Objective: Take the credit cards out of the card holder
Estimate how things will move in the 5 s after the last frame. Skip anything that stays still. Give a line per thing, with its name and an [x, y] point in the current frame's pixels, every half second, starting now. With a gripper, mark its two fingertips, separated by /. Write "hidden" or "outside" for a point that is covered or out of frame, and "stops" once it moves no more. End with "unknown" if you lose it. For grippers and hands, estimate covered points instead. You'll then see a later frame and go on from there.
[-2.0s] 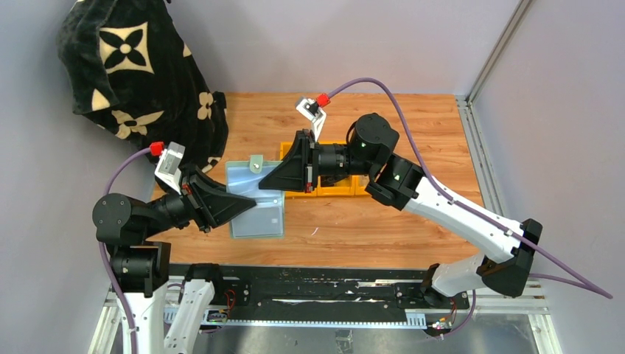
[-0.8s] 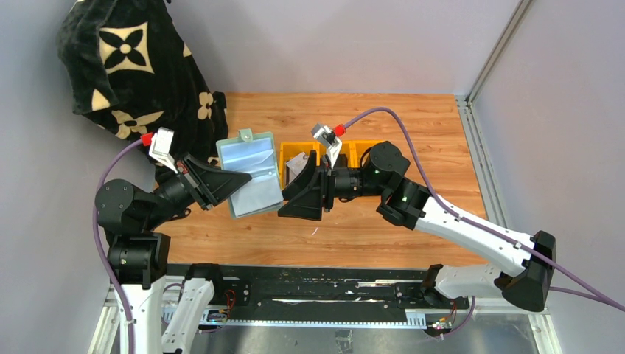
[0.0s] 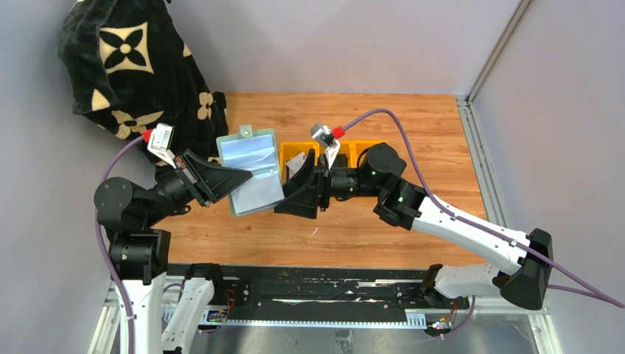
pale green card holder: [250, 172] [249, 169] [249, 170] [249, 171] [250, 173] [260, 189] [260, 185] [284, 187] [294, 197] [264, 199] [255, 175]
robot's left gripper: [250, 170]/[250, 170] [250, 167]/[250, 167] [251, 168]/[251, 168] [251, 169]/[252, 171] [248, 171]/[253, 182] [246, 191]/[253, 212] [235, 195]/[251, 227] [226, 184]/[249, 211] [227, 188]/[252, 215] [232, 185]/[256, 211] [224, 172]/[251, 195]
robot's right gripper: [274, 207]/[274, 194] [273, 202]/[273, 196] [269, 186]/[271, 177] [263, 174]/[263, 173] [264, 174]/[264, 174] [265, 182]/[265, 182] [263, 172]/[264, 172] [287, 171]/[288, 170] [303, 190]/[303, 190] [272, 191]/[272, 191] [269, 167]/[270, 167]

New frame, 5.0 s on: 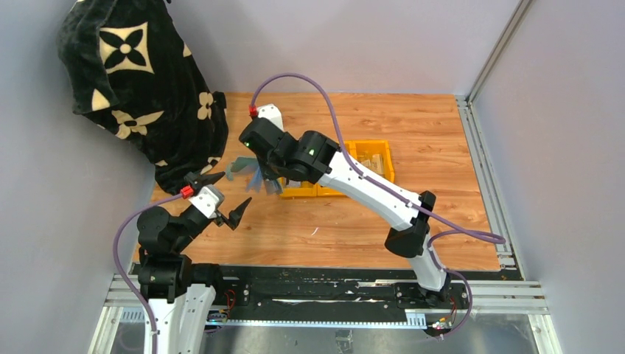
pale green card holder: [255, 175] hidden [327, 203] [301, 198] [283, 191] [279, 195] [277, 190] [277, 192] [276, 190] [277, 187] [273, 182]
robot's left gripper: [225, 172]/[251, 196] [232, 169]/[257, 190] [245, 174]/[263, 193] [267, 188]/[278, 209] [264, 180]/[285, 196] [255, 180]/[275, 195] [254, 182]/[270, 194] [273, 180]/[274, 183] [273, 183]/[273, 183] [273, 177]/[273, 177] [271, 175]/[271, 175]
robot's right gripper: [268, 167]/[269, 167] [322, 173]/[322, 173] [335, 192]/[335, 192] [309, 192]/[309, 192] [288, 185]/[288, 185] [285, 194]/[285, 194] [288, 188]/[288, 188] [286, 192]/[286, 191] [286, 199]/[291, 190] [307, 215]/[308, 209] [304, 203]/[305, 201]

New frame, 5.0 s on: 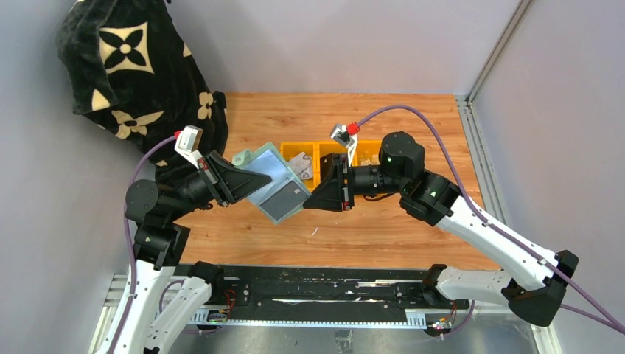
robot's right gripper: [304, 203]/[304, 201] [304, 195]/[304, 193] [299, 186]/[300, 184] [294, 183]/[297, 175] [296, 200]/[296, 194] [299, 198]/[299, 195] [299, 202]/[299, 197] [296, 196]/[296, 193] [294, 204]/[293, 190] [282, 201]/[281, 179] [262, 199]/[265, 177]

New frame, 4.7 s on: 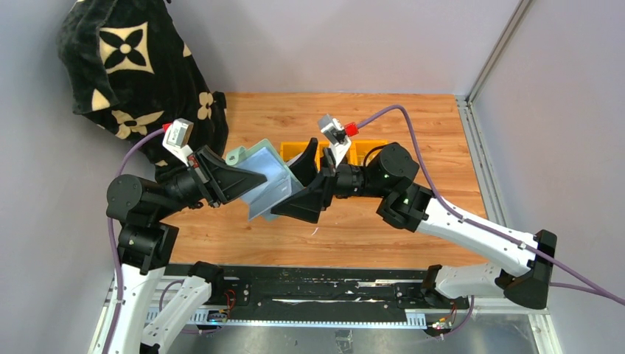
pale green card holder: [265, 180] [266, 186] [266, 191] [263, 187] [262, 185] [260, 182] [256, 171] [247, 164] [238, 183] hidden hidden
black credit card: [270, 199] [273, 205] [274, 212] [272, 209] [272, 205] [271, 203] [272, 203] hidden hidden hidden hidden
robot's left gripper: [266, 173]/[266, 173] [265, 178]/[265, 178] [263, 179]/[263, 179] [260, 179]/[260, 179] [260, 179]/[260, 179] [259, 177]/[259, 177] [253, 158]/[259, 177] [241, 161]/[264, 192] [245, 166]/[267, 194] [249, 170]/[268, 195] [262, 186]/[268, 200]
robot's right gripper: [271, 207]/[269, 182] [263, 194]/[266, 177] [296, 225]/[295, 216] [292, 217]/[292, 212] [291, 212]/[290, 205] [284, 203]/[284, 199] [283, 186]/[283, 185] [270, 172]/[271, 172] [279, 180]/[280, 179] [282, 182]/[282, 182] [290, 207]/[291, 207]

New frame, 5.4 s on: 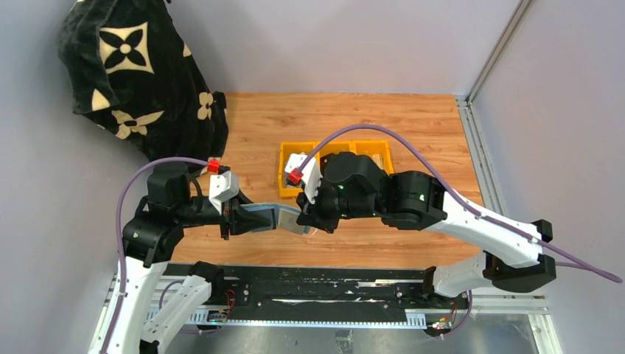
pale green card holder: [274, 218] [275, 221] [275, 221] [275, 218] [275, 198] [275, 191] [273, 196] stops
black credit card: [261, 220] [261, 223] [263, 223] [266, 221] [271, 201] [272, 194] [270, 201] [272, 202] [274, 204] [278, 204] [282, 203]
robot's left gripper: [271, 218]/[271, 222] [270, 223]/[270, 230] [265, 222]/[265, 224] [271, 222]/[271, 222] [276, 198]/[277, 198] [278, 194]/[278, 194] [275, 201]/[275, 201] stops
robot's right gripper: [298, 218]/[298, 217] [299, 221]/[299, 220] [298, 221]/[298, 220] [297, 215]/[302, 198] [292, 202]/[298, 185] [280, 213]/[284, 202] [278, 198]/[279, 195] [281, 199]/[281, 199] [287, 200]/[287, 198] [286, 198]/[286, 198] [293, 199]/[293, 199]

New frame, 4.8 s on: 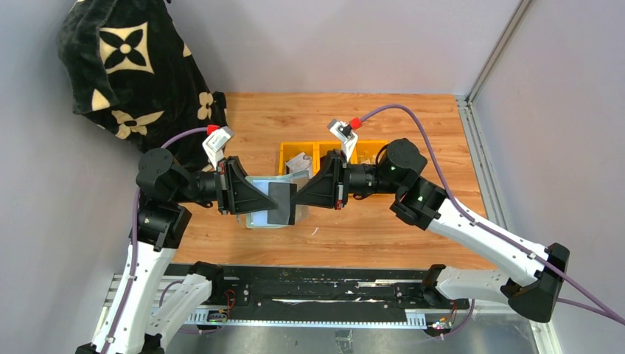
pale green card holder: [275, 200] [275, 199] [274, 195] [271, 192] [270, 193] [270, 194] [270, 193] [270, 189] [271, 187] [273, 193] [273, 214]
black credit card: [281, 203] [284, 202] [290, 196] [328, 166] [337, 161] [336, 165] stops
robot's left gripper: [276, 203]/[276, 203] [276, 201]/[276, 201] [276, 197]/[276, 198] [274, 194]/[275, 194] [273, 196]/[273, 196] [272, 198]/[272, 199] [272, 195]/[272, 196] [270, 192]/[270, 193] [269, 191]/[269, 192] [269, 184]/[270, 209] [263, 183]/[271, 212]
robot's right gripper: [292, 199]/[292, 199] [294, 197]/[294, 194] [295, 193]/[295, 193] [339, 158]/[339, 158] [338, 160]/[338, 160] [335, 152]/[344, 152] [325, 137]/[340, 133] [307, 190]/[305, 181] [296, 199]/[290, 192] [302, 191]/[302, 190] [299, 212]/[300, 212]

